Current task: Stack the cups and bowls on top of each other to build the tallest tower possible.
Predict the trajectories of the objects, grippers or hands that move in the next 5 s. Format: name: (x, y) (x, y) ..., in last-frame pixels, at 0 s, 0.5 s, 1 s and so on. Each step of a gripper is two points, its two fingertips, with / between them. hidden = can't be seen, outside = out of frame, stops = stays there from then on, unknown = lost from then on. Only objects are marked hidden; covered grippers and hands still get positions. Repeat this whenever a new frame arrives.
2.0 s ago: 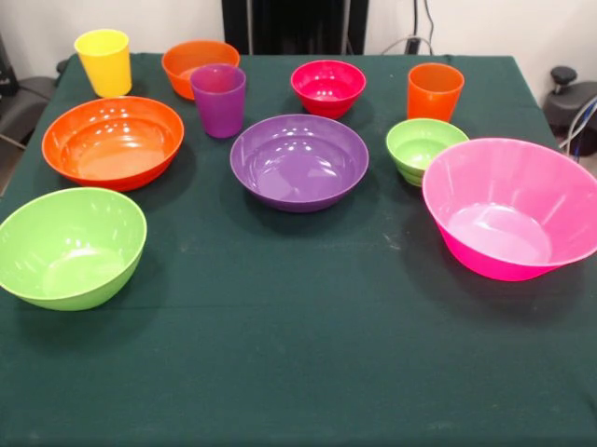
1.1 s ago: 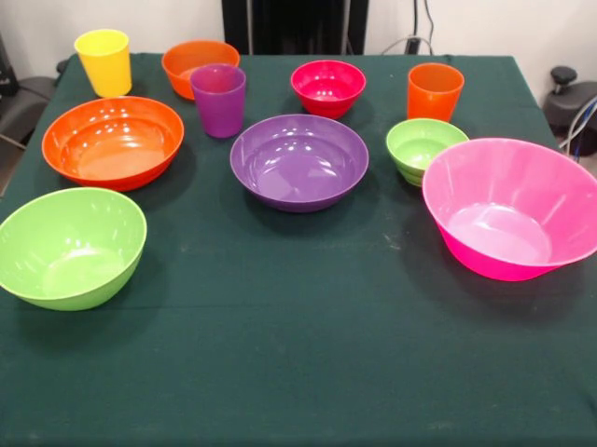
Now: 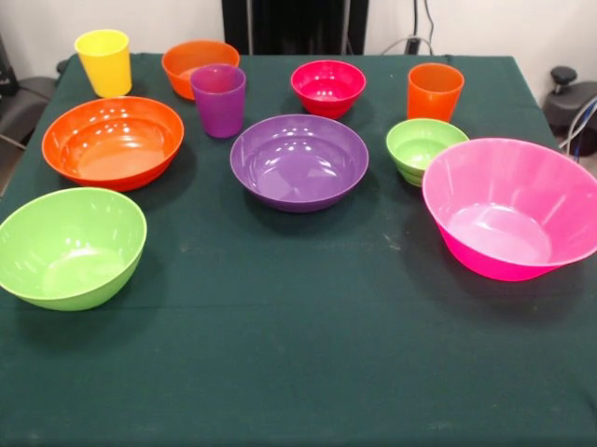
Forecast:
robot gripper: outside (407, 6)/(451, 4) (384, 50)/(426, 49) (366, 69)/(406, 70) (356, 70)/(396, 74) (356, 68)/(396, 73) (353, 73)/(393, 78) (348, 76)/(388, 82) (344, 75)/(384, 80) (333, 79)/(372, 85) (319, 95)/(357, 102)

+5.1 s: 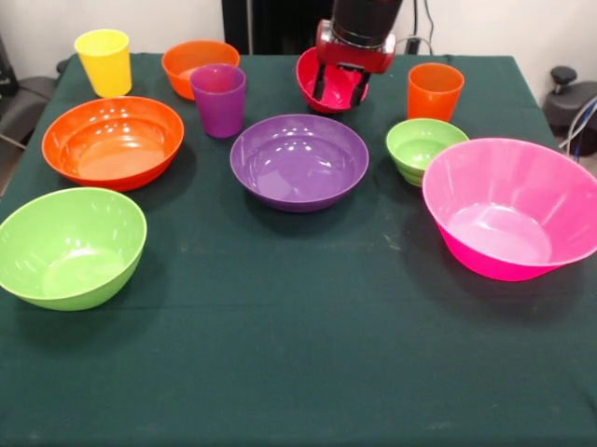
small red bowl: (331, 80) (330, 79) (330, 79) (313, 79) stops
robot gripper: (316, 99)/(354, 105) (313, 102)/(352, 109) (314, 102)/(352, 109) (317, 91)/(356, 97) (318, 86)/(358, 93) (320, 86)/(359, 92) (322, 75)/(362, 83) (325, 69)/(363, 76) (324, 75)/(361, 82) (321, 80)/(356, 86) (321, 79)/(356, 85)

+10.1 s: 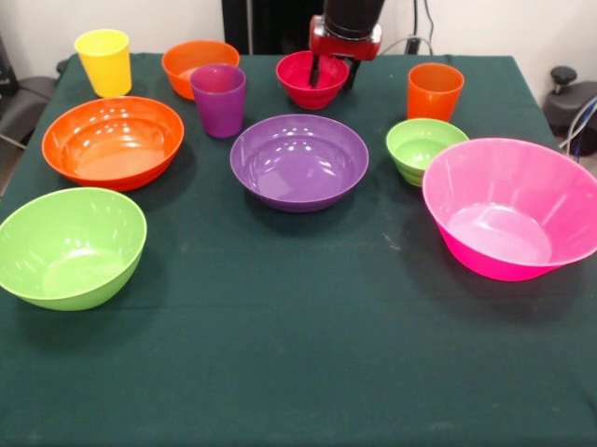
small red bowl: (312, 79) (303, 79) (298, 78) (297, 78) (298, 70) (302, 61) (309, 52) (320, 40) (329, 27) (325, 18) (310, 16)
robot gripper: (312, 85)/(347, 89) (317, 87)/(336, 92) (318, 87)/(330, 92) (318, 85)/(330, 91) (321, 76)/(332, 82) (326, 66)/(337, 72) (334, 57)/(345, 63) (345, 45)/(356, 51) (353, 33)/(364, 39) (348, 21)/(360, 29) (332, 18)/(345, 26)

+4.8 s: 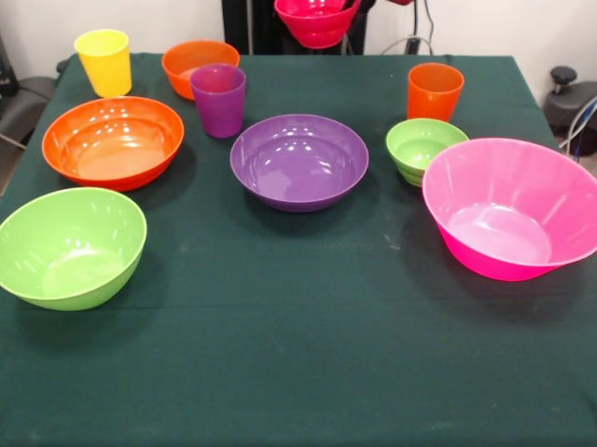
small red bowl: (318, 14) (298, 20) (289, 36) (288, 40) (285, 32) (285, 23) (285, 34) (287, 52) (295, 77) (309, 110) (320, 146)
robot gripper: (341, 16)/(354, 23) (319, 21)/(331, 29) (310, 46)/(321, 58) (307, 49)/(318, 61) (302, 39)/(313, 49) (302, 29)/(313, 39) (302, 41)/(313, 52) (304, 61)/(317, 73) (312, 88)/(326, 100) (324, 121)/(340, 132) (334, 160)/(352, 169)

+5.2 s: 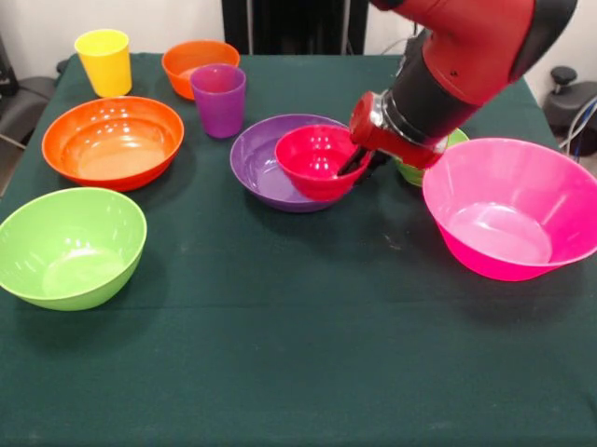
small red bowl: (323, 161) (319, 199) (315, 233) (313, 251) (312, 255) (313, 257) (311, 261) (305, 271) (303, 278) stops
wide purple bowl: (299, 163) (312, 161) (320, 160) (319, 150) (308, 151) stops
robot gripper: (337, 176)/(355, 183) (333, 213)/(353, 218) (330, 248)/(350, 254) (330, 267)/(351, 274) (330, 271)/(352, 277) (330, 273)/(351, 280) (327, 279)/(348, 288) (323, 291)/(343, 300) (320, 300)/(341, 308) stops

